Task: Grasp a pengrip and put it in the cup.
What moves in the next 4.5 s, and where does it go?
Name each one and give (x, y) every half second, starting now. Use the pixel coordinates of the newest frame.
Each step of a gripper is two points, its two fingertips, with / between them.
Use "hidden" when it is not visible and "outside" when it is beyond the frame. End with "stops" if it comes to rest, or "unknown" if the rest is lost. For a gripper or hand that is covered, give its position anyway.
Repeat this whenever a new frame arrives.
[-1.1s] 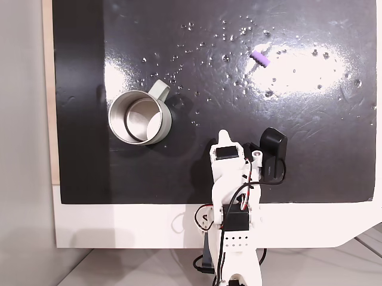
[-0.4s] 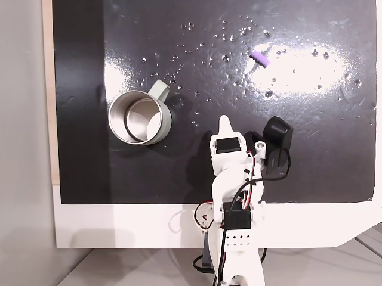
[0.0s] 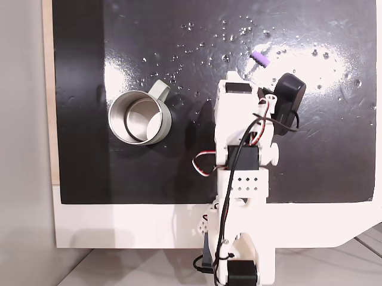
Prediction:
purple pen grip: (260, 59) hidden hidden hidden hidden hidden hidden hidden hidden (201, 76)
gripper: (229, 82)/(229, 82) (229, 53)/(229, 53) (237, 57)/(244, 46) (244, 76)/(255, 63) (254, 73)/(265, 58) (265, 68)/(275, 54) (263, 67)/(272, 54) (263, 63)/(264, 63) (270, 74)/(271, 73) (183, 92)/(183, 91)

